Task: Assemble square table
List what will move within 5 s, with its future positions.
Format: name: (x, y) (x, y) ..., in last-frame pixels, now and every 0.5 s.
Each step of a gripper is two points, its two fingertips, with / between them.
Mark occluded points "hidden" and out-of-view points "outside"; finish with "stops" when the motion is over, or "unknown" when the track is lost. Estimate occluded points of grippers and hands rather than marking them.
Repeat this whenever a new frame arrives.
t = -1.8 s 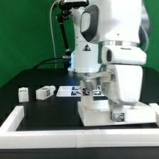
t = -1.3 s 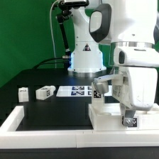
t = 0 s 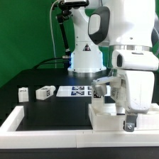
gripper: (128, 130)/(121, 122) (126, 128)/(122, 124) (124, 125)/(124, 124) (121, 126)/(121, 125) (122, 129)/(120, 125) (124, 127)/(119, 119) (118, 112)/(114, 105) (108, 107)/(106, 101) (88, 92)/(90, 87) (69, 82)/(74, 77) (61, 81)/(68, 77)

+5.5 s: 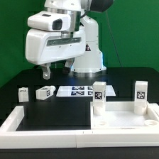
gripper: (48, 78)/(64, 74) (32, 77)/(55, 75) (34, 77)/(57, 76) (36, 78)/(56, 78) (27, 77)/(44, 77) (30, 80)/(46, 80) (35, 81)/(49, 82) (35, 85)/(50, 86) (36, 89)/(51, 90) (40, 89)/(47, 90) (41, 89)/(47, 90)

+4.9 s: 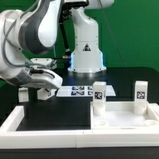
white table leg: (46, 93) (47, 87) (49, 72) (53, 65) (57, 62) (69, 44) (86, 47) (112, 52) (145, 67) (144, 70) (148, 76)
gripper: (41, 89)/(47, 90) (41, 87)/(47, 88) (43, 68)/(50, 67) (47, 61)/(55, 59) (51, 58)/(59, 56) (63, 40)/(73, 38) (77, 40)/(88, 39) (104, 41)/(116, 40) (139, 60)/(152, 57) (140, 64)/(153, 62) (142, 64)/(156, 62)

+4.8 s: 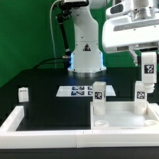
white table leg: (149, 72) (146, 83) (147, 97) (150, 100) (154, 104) (153, 107) (153, 108) stops
gripper: (143, 64)/(156, 62) (138, 73)/(151, 73) (140, 89)/(153, 89) (144, 93)/(157, 93) (148, 94)/outside (146, 100)/outside (142, 100)/outside (137, 100)/outside (139, 91)/outside (138, 93)/outside (134, 96)/outside

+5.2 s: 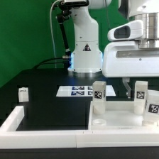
gripper: (135, 98)/outside (143, 98)/(157, 98) (147, 98)/outside (148, 97)/(156, 99) (144, 95)/(158, 99) (135, 96)/outside (137, 97)/outside (140, 98)/outside (148, 98)/outside (154, 96)/outside (153, 97)/outside

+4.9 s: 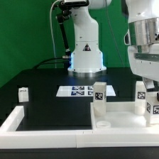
gripper: (154, 97)/outside (148, 97)/outside (138, 98)/outside (139, 101)/outside (145, 100)/outside (150, 100)/(157, 103) (150, 99)/outside (147, 99)/outside (144, 102)/outside (150, 103)/outside (151, 102)/outside

